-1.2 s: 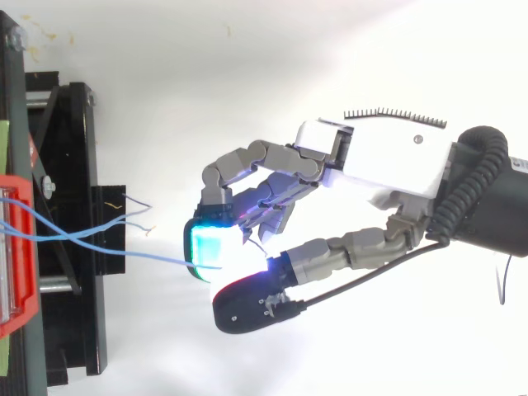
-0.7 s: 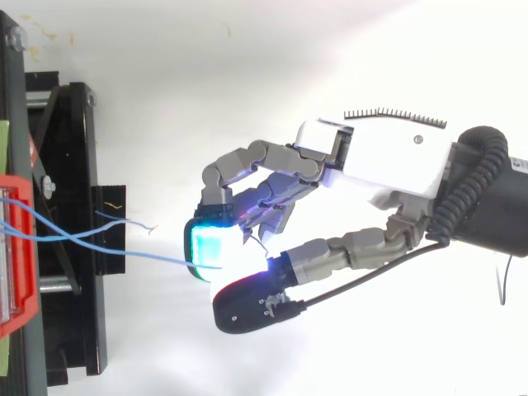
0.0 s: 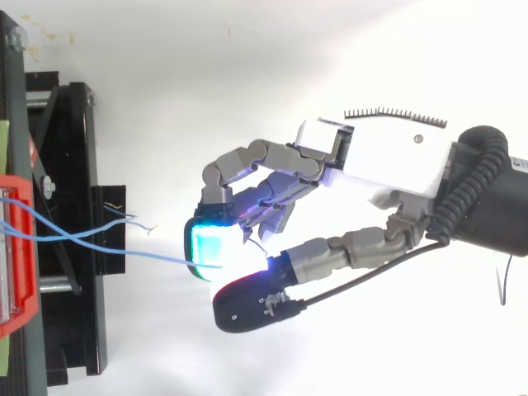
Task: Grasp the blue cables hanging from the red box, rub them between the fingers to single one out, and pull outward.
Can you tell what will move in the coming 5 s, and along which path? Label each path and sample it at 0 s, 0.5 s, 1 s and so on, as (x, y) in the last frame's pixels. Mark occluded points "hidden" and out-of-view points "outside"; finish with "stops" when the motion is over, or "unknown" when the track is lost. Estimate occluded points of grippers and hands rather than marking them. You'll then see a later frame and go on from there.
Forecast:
robot's hand: (239, 268) (248, 275) stops

